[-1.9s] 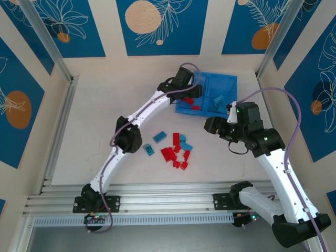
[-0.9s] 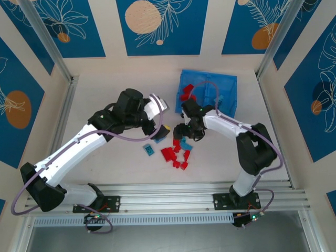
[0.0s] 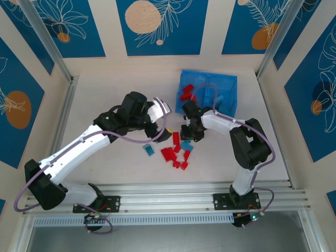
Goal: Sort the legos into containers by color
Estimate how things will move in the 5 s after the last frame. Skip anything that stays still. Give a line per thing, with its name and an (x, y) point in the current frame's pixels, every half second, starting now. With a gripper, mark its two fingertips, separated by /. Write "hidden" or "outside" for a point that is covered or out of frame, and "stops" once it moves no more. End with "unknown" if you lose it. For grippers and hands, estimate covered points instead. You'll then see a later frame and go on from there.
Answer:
long blue lego brick: (160, 137) (160, 137) (160, 137) (160, 137) (160, 137) (160, 137) hidden hidden hidden (219, 98) (221, 98)
robot's left gripper: (161, 113)/(171, 131) (164, 112)/(174, 130) (166, 110)/(177, 127) (157, 108)/(172, 121) (146, 122)/(163, 130) (153, 129)/(166, 138) (156, 135)/(162, 139) (159, 135)/(164, 138) (200, 92)/(205, 94) (211, 93)/(218, 93) (209, 84)/(221, 84)
robot's right gripper: (184, 139)/(190, 138) (196, 125)/(202, 126) (220, 92)/(225, 94) (215, 82)/(223, 85) (207, 101)/(216, 105) (194, 134)/(209, 136) (194, 134)/(211, 136) (194, 130)/(210, 132) (209, 116)/(225, 125) (219, 115)/(234, 126) (223, 117)/(238, 129)

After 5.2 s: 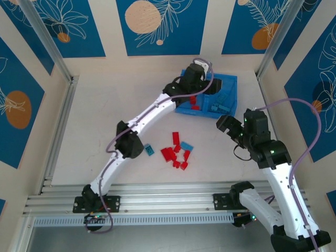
long red lego brick: (176, 139) (176, 139) (176, 139) (172, 139) (175, 130) (188, 107) (188, 103) (186, 105) stops
red lego brick: (193, 99) (193, 99) (193, 99) (193, 99) (193, 99) (193, 99) (197, 96) (199, 93) stops
robot's left gripper: (206, 81)/(219, 83) (170, 94)/(186, 98) (167, 130)/(182, 130) (169, 140)/(176, 141) (173, 130)/(178, 130) (195, 88)/(199, 89) (188, 91)/(197, 92) (182, 76)/(192, 77) (120, 83)/(134, 85) (103, 123)/(121, 131) (109, 133)/(127, 145)
robot's right gripper: (222, 121)/(237, 131) (213, 126)/(228, 134) (204, 125)/(219, 132) (205, 125)/(220, 131) (202, 125)/(216, 130) (201, 124)/(216, 129) (203, 125)/(218, 130) (200, 127)/(215, 130) (164, 139)/(178, 133) (144, 153)/(154, 142) (145, 150)/(148, 146)

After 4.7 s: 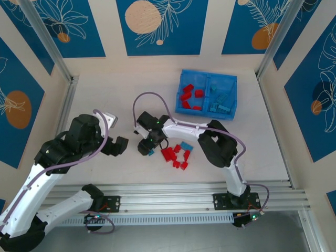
teal studded lego brick: (149, 150) (149, 148) (176, 113) hidden (214, 92) stops
long red lego brick: (166, 155) (166, 155) (166, 155) (166, 155) (166, 155) (166, 155) (165, 155) (160, 153) (156, 151) (154, 151) (158, 137)
robot's left gripper: (104, 129)/(125, 139) (115, 135)/(131, 150) (135, 120)/(149, 136) (145, 111)/(161, 120) (150, 111)/(164, 123) (152, 134)/(168, 139) (153, 153)/(165, 152) (152, 154)/(161, 153) (148, 143)/(159, 142) (148, 150)/(160, 149) (150, 149)/(156, 149)
robot's right gripper: (144, 151)/(151, 143) (145, 146)/(149, 143) (173, 110)/(178, 109) (216, 96)/(222, 98) (214, 88)/(221, 91) (214, 95)/(224, 100) (201, 122)/(217, 130) (203, 124)/(220, 131) (204, 124)/(221, 131) (200, 124)/(216, 130) (189, 131)/(203, 133)

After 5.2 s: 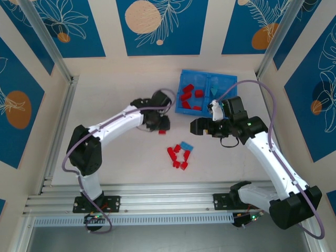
long red lego brick: (162, 128) (174, 117) (186, 106) (193, 99) stops
long blue lego brick: (186, 146) (186, 146) (186, 146) (186, 146) hidden (187, 146) (192, 138) (196, 130) (214, 95) stops
robot's left gripper: (160, 129)/(166, 129) (190, 92)/(195, 93) (194, 87)/(203, 88) (179, 70)/(191, 76) (160, 107)/(171, 125) (158, 111)/(170, 129) (159, 109)/(170, 127) (162, 109)/(174, 126) (160, 111)/(174, 123) (159, 123)/(174, 129) (167, 139)/(183, 141)
robot's right gripper: (191, 128)/(206, 130) (204, 121)/(221, 125) (209, 124)/(226, 128) (192, 141)/(207, 136) (182, 148)/(193, 140) (181, 149)/(187, 143) (187, 145)/(191, 142) (208, 109)/(213, 109) (216, 91)/(222, 93) (210, 89)/(221, 93) (207, 126)/(221, 133)

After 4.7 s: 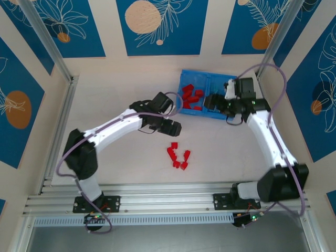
small red lego brick: (174, 145) (174, 145) hidden hidden hidden hidden (189, 93) (189, 93) (189, 93) hidden hidden
long red studded lego brick: (172, 154) (172, 154) (172, 154) (172, 154) (172, 154) (172, 154) (172, 154) (172, 154) (172, 154) (177, 133) (182, 113)
robot's left gripper: (162, 128)/(177, 132) (168, 144)/(183, 145) (170, 146)/(177, 147) (171, 139)/(177, 140) (190, 90)/(196, 91) (191, 91)/(201, 93) (164, 101)/(175, 100) (160, 144)/(173, 141) (165, 151)/(176, 149) (166, 153)/(171, 153) (170, 138)/(174, 138)
robot's right gripper: (206, 103)/(219, 108) (208, 128)/(222, 135) (208, 129)/(222, 135) (205, 127)/(218, 133) (206, 124)/(219, 130) (208, 123)/(221, 130) (210, 125)/(223, 131) (209, 124)/(222, 131) (211, 126)/(225, 132) stops

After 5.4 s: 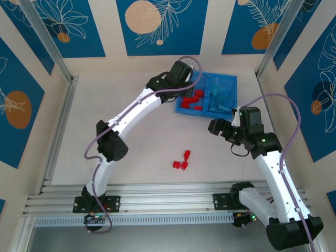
long red studded lego brick: (186, 96) (194, 97) (196, 98) stops
red lego brick: (186, 155) (186, 155) (186, 155) (186, 156) (186, 156) (184, 156) (182, 146) (186, 102) (192, 100) (195, 106) (195, 106)
robot's left gripper: (186, 88)/(190, 89) (191, 81)/(198, 83) (179, 93)/(187, 96) (180, 144)/(191, 151) (183, 151)/(191, 155) (181, 153)/(188, 158) (182, 152)/(186, 154) (187, 85)/(192, 86) (190, 91)/(198, 92) (176, 65)/(189, 70) (147, 100)/(160, 113)
robot's right gripper: (211, 126)/(225, 132) (213, 126)/(228, 132) (213, 126)/(227, 131) (210, 126)/(224, 132) (213, 130)/(227, 135) (213, 130)/(227, 135) (213, 130)/(227, 136) (211, 125)/(224, 130) (212, 127)/(226, 132) (194, 142)/(208, 137) (181, 172)/(189, 157)

